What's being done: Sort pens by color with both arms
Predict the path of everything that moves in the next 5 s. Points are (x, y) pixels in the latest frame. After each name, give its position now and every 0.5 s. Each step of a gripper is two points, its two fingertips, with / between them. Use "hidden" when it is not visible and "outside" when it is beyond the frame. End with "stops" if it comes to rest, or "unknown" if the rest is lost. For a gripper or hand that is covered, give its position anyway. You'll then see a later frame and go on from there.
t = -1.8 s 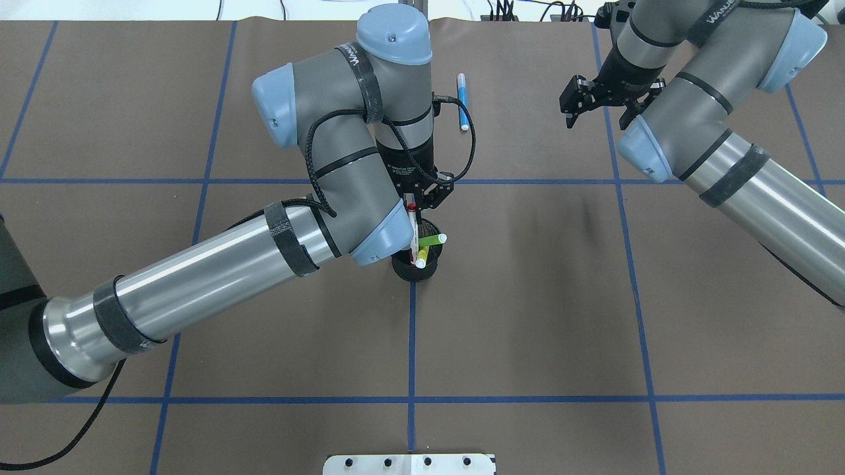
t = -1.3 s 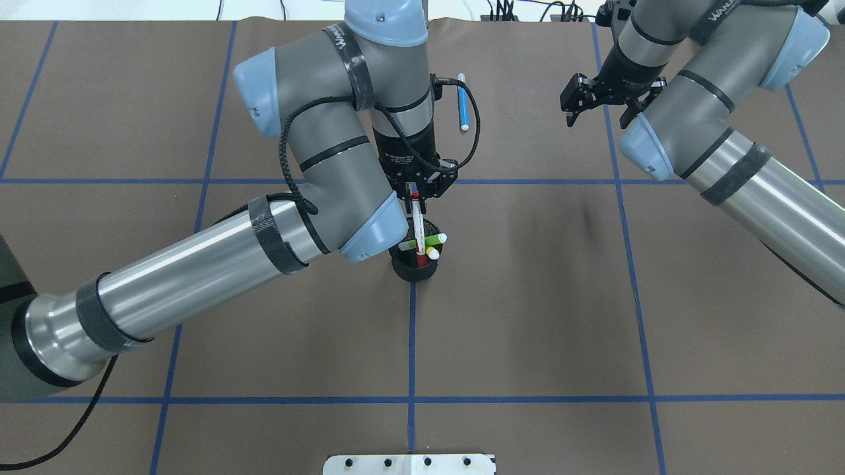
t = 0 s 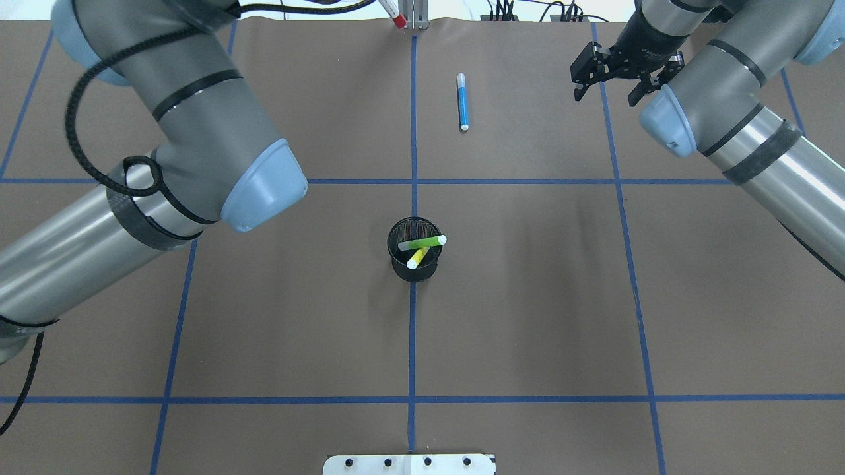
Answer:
red and white marker: (387, 4) (380, 10) (394, 39) (412, 71) hidden hidden hidden hidden hidden (426, 115) (426, 115)
robot's left gripper: outside (372, 3)/(383, 0) (371, 37)/(381, 35) (401, 63)/(411, 60) (407, 77)/(417, 74) (406, 84)/(415, 82) (415, 87)/(424, 83) (421, 87)/(459, 75) (415, 60)/(465, 50) (331, 45)/(381, 37) (244, 44)/(294, 35)
robot's right gripper: (578, 97)/(628, 102) (583, 89)/(633, 94) (583, 87)/(634, 92) (584, 89)/(634, 93) (585, 90)/(635, 95) (585, 91)/(635, 96) (583, 91)/(633, 96) (579, 90)/(629, 95) (570, 88)/(620, 95) (549, 95)/(599, 101) (493, 142)/(545, 142)

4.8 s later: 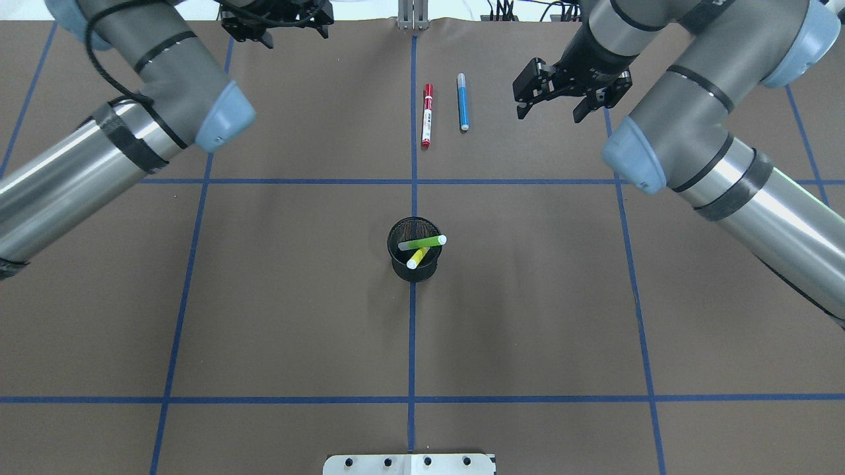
green marker: (422, 243) (422, 243) (422, 243) (422, 243) (422, 243) (422, 243) (422, 243) (422, 243) (423, 242) (426, 236) (422, 209)
robot's left gripper: (275, 43)/(326, 34) (233, 46)/(282, 35) stops
robot's right gripper: (522, 115)/(573, 118) (468, 170)/(523, 171) (433, 203)/(485, 215) (428, 218)/(478, 232) (426, 225)/(473, 238) (428, 236)/(462, 245) (431, 240)/(453, 246) (431, 242)/(447, 246) (429, 242)/(445, 246) (431, 232)/(441, 235) (427, 202)/(438, 206)

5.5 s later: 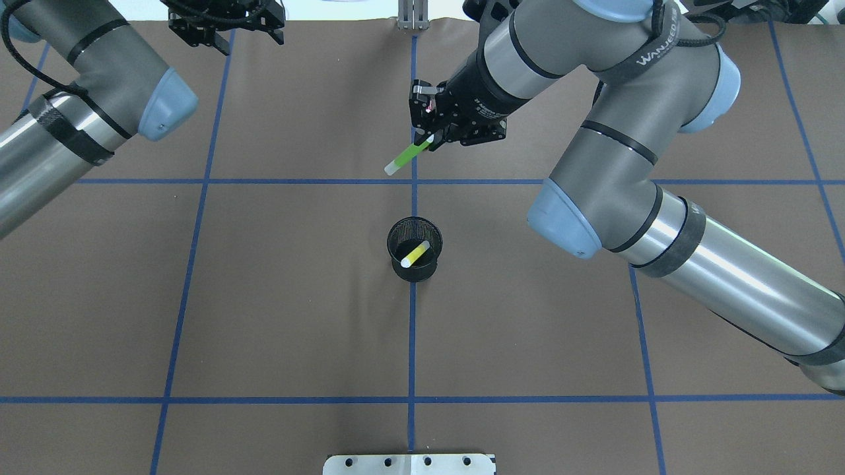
green marker: (409, 154) hidden hidden hidden (409, 84) (401, 97) hidden (395, 107) stops
robot's left gripper: (230, 50)/(280, 40) (217, 46)/(266, 37) (178, 45)/(227, 38) (164, 56)/(213, 50) (160, 66)/(207, 60) (159, 69)/(205, 63) (160, 68)/(206, 62) (172, 60)/(219, 53) (212, 75)/(260, 66) (303, 121)/(358, 118) (375, 169)/(433, 172)
robot's right gripper: (418, 136)/(429, 140) (427, 61)/(438, 64) (413, 45)/(424, 46) (404, 62)/(413, 63) (406, 81)/(415, 80) (395, 89)/(404, 89) (373, 92)/(400, 91) (370, 57)/(419, 58) (442, 12)/(490, 21) (523, 4)/(569, 19) (555, 27)/(600, 44)

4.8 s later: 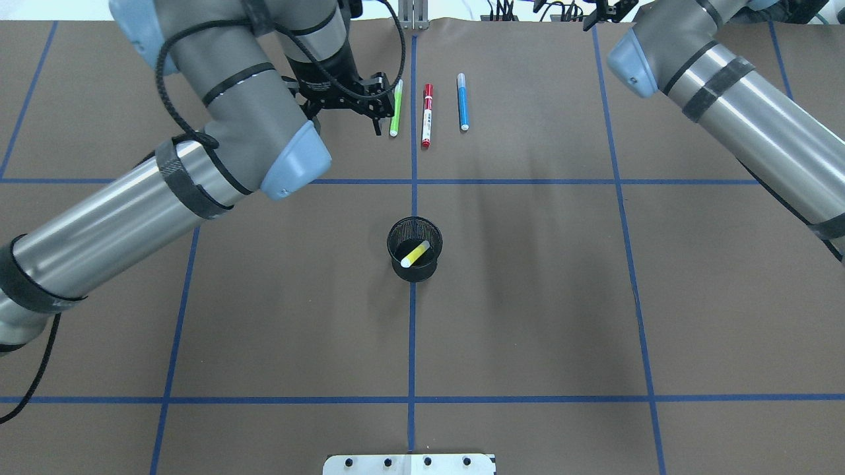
robot's left gripper: (345, 146)/(403, 146) (386, 207)/(442, 213) (383, 235)/(435, 242) (387, 247)/(426, 253) (385, 257)/(421, 263) (388, 264)/(418, 270) (391, 269)/(417, 274) (390, 269)/(417, 273) (390, 266)/(416, 271) stops

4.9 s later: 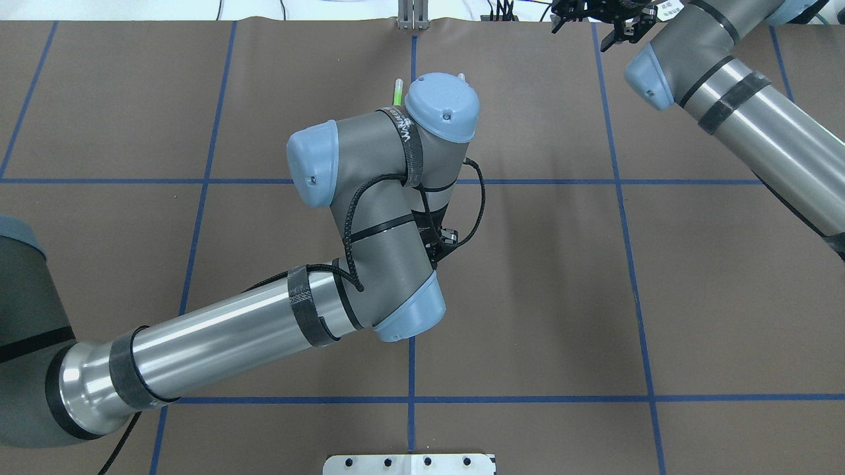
yellow marker: hidden hidden hidden (383, 244) (373, 236) (365, 169) (363, 89) (366, 64) (365, 72) (368, 96) (370, 104)
robot's left gripper: (391, 263)/(413, 267) (396, 263)/(408, 265) (397, 253)/(407, 255) (378, 257)/(389, 259) (366, 251)/(379, 253) (362, 184)/(374, 185) (352, 117)/(363, 116) (365, 91)/(374, 90) (357, 98)/(366, 97) (361, 110)/(370, 109) (348, 112)/(387, 109)

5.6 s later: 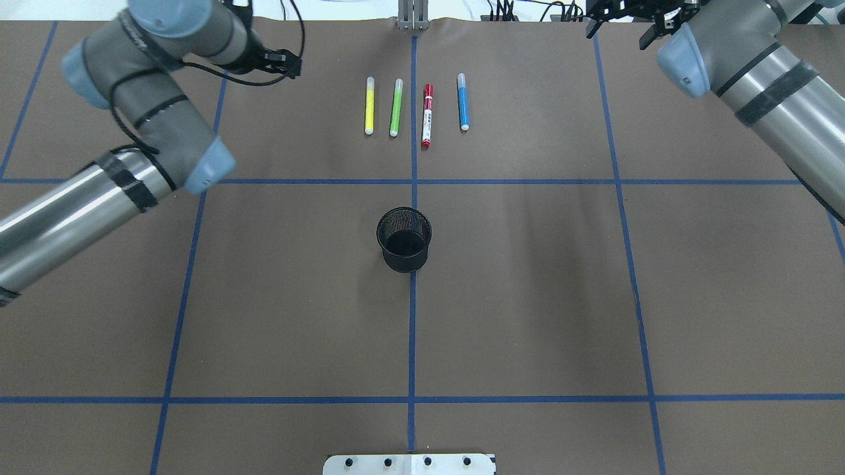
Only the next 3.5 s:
robot's left gripper: (243, 65)/(289, 72) (87, 48)/(136, 67) outside/(13, 109) outside outside outside outside outside
robot's right gripper: (591, 36)/(640, 46) (678, 60)/(730, 63) (765, 88)/(826, 95) outside outside outside outside outside

